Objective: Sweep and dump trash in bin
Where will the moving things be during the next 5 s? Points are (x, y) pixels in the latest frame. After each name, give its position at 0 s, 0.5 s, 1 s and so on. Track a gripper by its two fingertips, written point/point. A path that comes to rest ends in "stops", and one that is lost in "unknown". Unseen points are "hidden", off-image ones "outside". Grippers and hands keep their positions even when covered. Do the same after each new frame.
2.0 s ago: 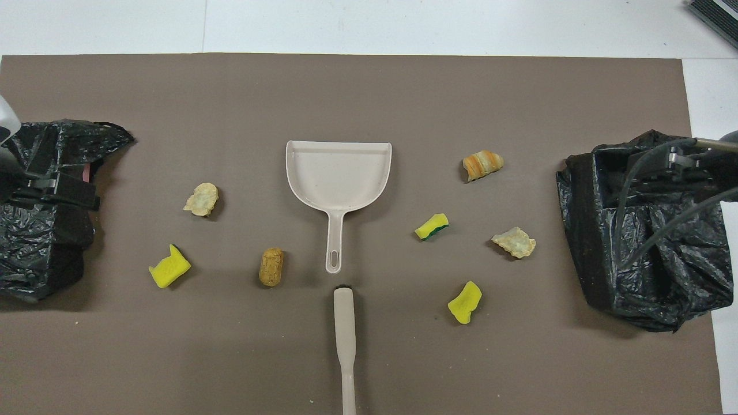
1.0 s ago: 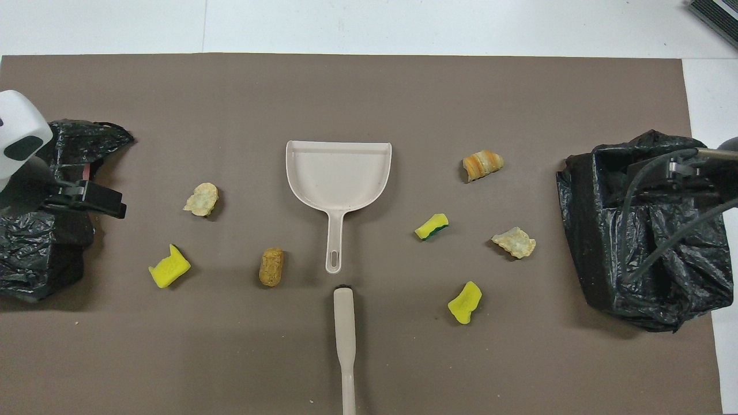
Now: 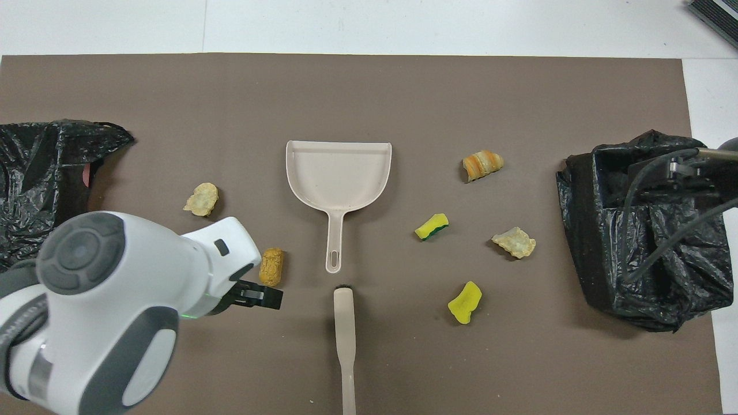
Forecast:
beige hand brush: (346, 350) (346, 350) (346, 350) (346, 351) (341, 349) (292, 325) (232, 292) (187, 277) (158, 280) (151, 293) (167, 288)
notched yellow sponge piece: hidden (170, 267) (170, 267) (170, 267) (170, 267) (170, 267) (170, 267) hidden (170, 267) (174, 266) (194, 256)
brown oblong nugget: (271, 266) hidden (271, 266) (271, 266) (271, 266) (271, 266) hidden (228, 273) stops
robot's left gripper: (268, 297)/(218, 288) (330, 333)/(281, 328) (364, 373)/(318, 369) (377, 389)/(335, 389) (356, 388)/(344, 389) (312, 355)/(300, 360) (254, 317)/(242, 323) (208, 304)/(195, 310) (173, 307)/(160, 313) (153, 330)/(140, 335) (179, 317)/(166, 320)
robot's right gripper: (695, 199)/(628, 188) (692, 199)/(625, 189) (682, 199)/(615, 190) (583, 181)/(525, 174) (478, 196)/(425, 189) (401, 214)/(353, 206) (358, 237)/(313, 233) (361, 250)/(321, 249) (351, 253)/(336, 252) (356, 245)/(341, 247) (376, 232)/(362, 239)

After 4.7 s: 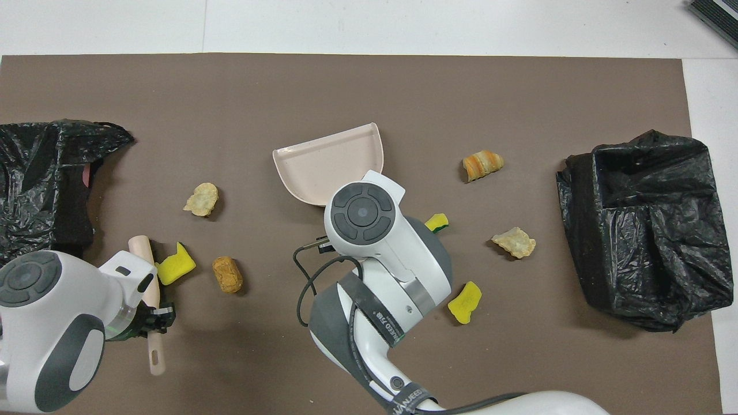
beige dustpan: (334, 176) (326, 186) (330, 206) (331, 223) (332, 231) (332, 231) (331, 232) (328, 231) stops
beige hand brush: (148, 300) (186, 278) (202, 274) (211, 283) (240, 288) (281, 273) (267, 244) (214, 228) (176, 225) (239, 237) (264, 241)
notched yellow sponge piece: (175, 265) (211, 248) (228, 240) (231, 239) (258, 235) (301, 220) (317, 210) (312, 208) (310, 204) (309, 207) (331, 236)
brown oblong nugget: (227, 274) (233, 270) (234, 270) (238, 270) (263, 274) (298, 275) (308, 271) (301, 268) (294, 264) (294, 268) (297, 271)
pastry piece with pale underside: (202, 199) (202, 199) (209, 197) (207, 197) (206, 197) (206, 197) (206, 197) (206, 197) (212, 197) (269, 201) (315, 212)
robot's left gripper: (160, 327)/(147, 332) (198, 307)/(186, 310) (213, 302)/(201, 305) (223, 309)/(211, 313) (255, 316)/(243, 320) (294, 304)/(283, 306) (287, 279)/(276, 281) (208, 258)/(195, 260) (179, 258)/(167, 259) (243, 269)/(231, 268) (269, 279)/(258, 276)
robot's right gripper: (362, 238)/(347, 242) (381, 232)/(369, 243) (402, 219)/(397, 234) (403, 221)/(402, 237) (403, 223)/(402, 238) (404, 223)/(404, 238) (404, 224)/(403, 239) (401, 221)/(400, 236) (397, 229)/(395, 244) stops

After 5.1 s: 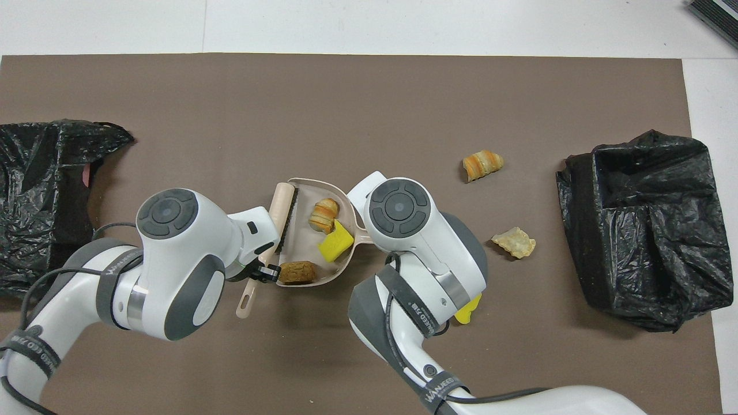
beige dustpan: (325, 232) (338, 229) (394, 203) (500, 203) (609, 207) (662, 225) (700, 238) (705, 241) (723, 242) (701, 225) (610, 176)
beige hand brush: (269, 242) (234, 229) (256, 259) (291, 294) (317, 319) stops
notched yellow sponge piece: (336, 242) (350, 236) (404, 211) (511, 211) (621, 215) (675, 231) (702, 244) (668, 245) (662, 247) stops
brown oblong nugget: (297, 272) (315, 270) (366, 246) (472, 248) (582, 257) (638, 273) (667, 283) (641, 281) stops
pastry piece with pale underside: (324, 214) (336, 211) (389, 185) (489, 182) (593, 186) (647, 202) (674, 215) (635, 218) (623, 219) (616, 220) hidden
robot's left gripper: (265, 275)/(253, 272) (238, 264)/(226, 264) (266, 291)/(254, 293) (314, 338)/(302, 340) (334, 343)/(309, 347) (292, 275)/(245, 287) (212, 224)/(159, 231) (124, 198)/(68, 202) (88, 191)/(27, 193) (88, 193)/(28, 191) (84, 196)/(23, 194)
robot's right gripper: (396, 230)/(395, 245) (410, 219)/(410, 234) (474, 192)/(473, 208) (564, 176)/(565, 193) (726, 190)/(728, 209) outside outside outside outside outside (708, 216)/(692, 233)

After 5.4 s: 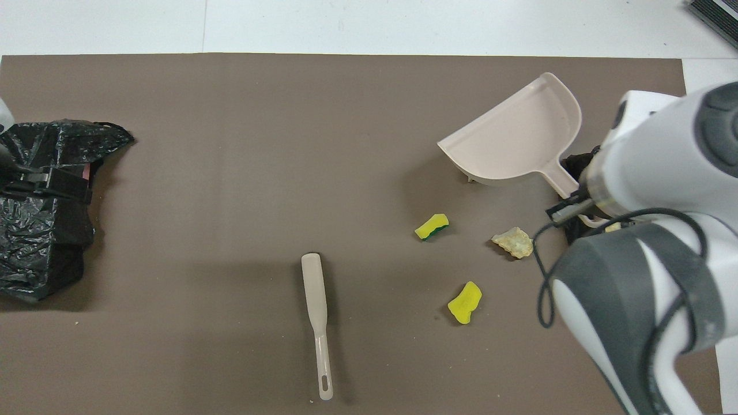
beige dustpan: (522, 138) (413, 113) (363, 134) (313, 154) stops
robot's left gripper: (84, 196)/(22, 194) (81, 196)/(20, 194) (85, 197)/(24, 194) (90, 198)/(30, 195) (104, 202)/(44, 197) (136, 191)/(77, 183) (205, 169)/(149, 166) (274, 168)/(225, 168) (325, 189)/(282, 191) (332, 202)/(293, 205) (319, 208)/(305, 209)
robot's right gripper: (586, 196)/(567, 206) (438, 171)/(420, 174) (351, 189)/(334, 189) (323, 206)/(307, 207) (318, 213)/(302, 213) (329, 224)/(301, 224) (340, 269)/(293, 271) (340, 348)/(294, 354) (343, 374)/(302, 381) (329, 372)/(316, 374) (330, 375)/(317, 375)

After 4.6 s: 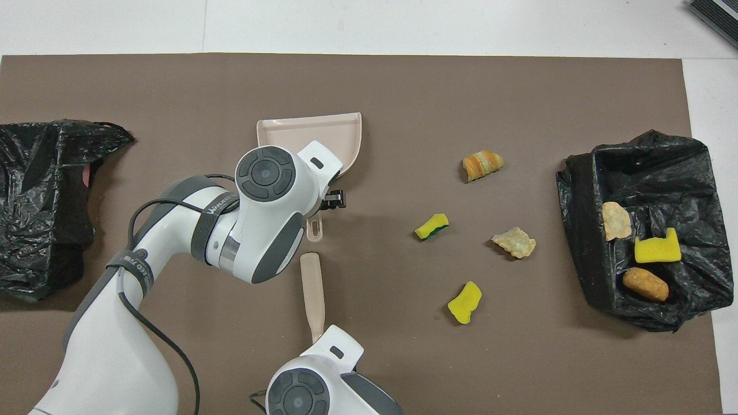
beige dustpan: (310, 157) (310, 158) (305, 155) (299, 155) (295, 173) (306, 201) (318, 217) (332, 224) (338, 232) stops
beige hand brush: (316, 319) (333, 319) (398, 330) (459, 341) (467, 333) (457, 294) (438, 273) (386, 283) (399, 274) (475, 258) (532, 263)
curved yellow sponge piece: (465, 302) (465, 302) (465, 302) (465, 302) (463, 298) (450, 261) (422, 240) (358, 249) (334, 257) stops
small yellow-green sponge piece: (432, 226) (432, 226) (432, 226) (432, 226) (432, 226) (432, 226) (408, 228) (352, 226) (333, 228) stops
robot's left gripper: (331, 203)/(293, 206) (317, 209)/(304, 209) (293, 208)/(279, 204) (257, 203)/(246, 193) (239, 207)/(231, 195) (237, 218)/(234, 204) (258, 240)/(254, 226) (272, 250)/(269, 236) (276, 248)/(274, 234) stops
robot's right gripper: (328, 372)/(316, 374) (334, 377)/(321, 377) (386, 390)/(373, 386) (436, 398)/(424, 390) (446, 394)/(435, 385) (434, 347)/(423, 340) (434, 325)/(422, 322) (397, 345)/(385, 348) (406, 333)/(393, 335) (487, 315)/(473, 313) (549, 320)/(535, 317)

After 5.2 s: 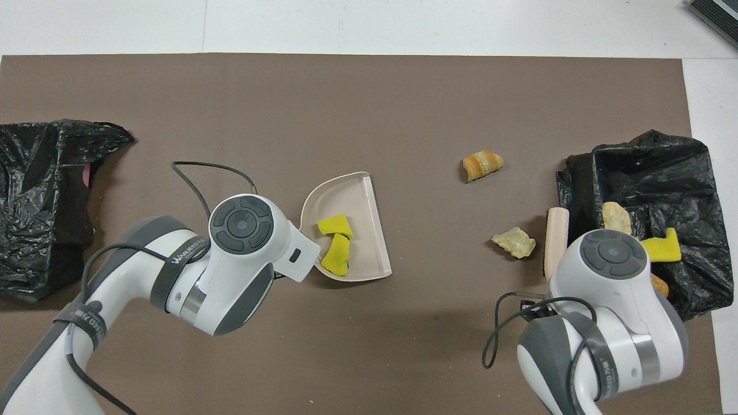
beige dustpan: (339, 229) (339, 228) (339, 228) (339, 228) (339, 227) (339, 227) (339, 227) (339, 227) (340, 227) (333, 220) (326, 211)
beige hand brush: (553, 270) (509, 264) (438, 243) (378, 261) (435, 216) (506, 177) (504, 179) (440, 205) (399, 232) (401, 244) (407, 254)
curved yellow sponge piece: (337, 255) (338, 254) (338, 255) (337, 254) (337, 253) (337, 252) (338, 252) (337, 253) (336, 256) (329, 247) (322, 236)
small yellow-green sponge piece: (334, 226) (334, 224) (333, 226) (325, 226) (324, 225) (324, 225) (324, 225) (323, 226) (320, 226) (315, 214) (308, 204)
pale flaky cracker piece: (514, 242) (486, 239) (414, 223) (353, 222) (356, 221) (357, 220) (357, 220) (356, 224) (348, 232) (343, 225) (336, 214)
orange striped croissant piece: (482, 165) (482, 165) (482, 165) (482, 165) (482, 165) (482, 165) (465, 168) (404, 183) (359, 207) (349, 201) (345, 188)
robot's left gripper: (279, 250)/(275, 236) (279, 251)/(276, 237) (280, 254)/(276, 241) (280, 254)/(276, 241) (280, 255)/(275, 242) (280, 255)/(275, 242) (280, 255)/(275, 242) (281, 260)/(276, 247) (282, 259)/(277, 246) (274, 249)/(269, 236) (254, 231)/(249, 218)
robot's right gripper: (557, 327)/(543, 325) (515, 316)/(503, 316) (439, 296)/(428, 295) (389, 317)/(376, 319) (449, 271)/(437, 273) (538, 223)/(525, 226) (534, 220)/(522, 224) (459, 254)/(448, 259) (423, 283)/(413, 290) (433, 296)/(421, 302) (420, 319)/(407, 322)

